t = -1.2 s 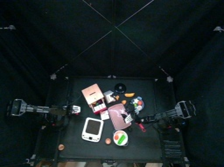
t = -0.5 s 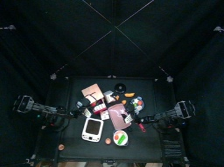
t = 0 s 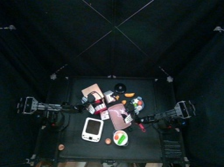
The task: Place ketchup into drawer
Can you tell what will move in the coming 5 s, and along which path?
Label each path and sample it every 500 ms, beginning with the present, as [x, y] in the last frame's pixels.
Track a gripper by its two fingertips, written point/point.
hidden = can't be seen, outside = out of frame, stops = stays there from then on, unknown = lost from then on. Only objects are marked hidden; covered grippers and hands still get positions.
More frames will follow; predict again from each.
left gripper: [93, 113]/[87, 104] [94, 113]/[90, 103] [95, 113]/[90, 104] [95, 112]/[91, 103] [98, 111]/[93, 101] [98, 111]/[93, 101] [96, 112]/[92, 103] [95, 113]/[90, 104] [95, 114]/[89, 104] [97, 113]/[91, 104] [99, 112]/[93, 104]

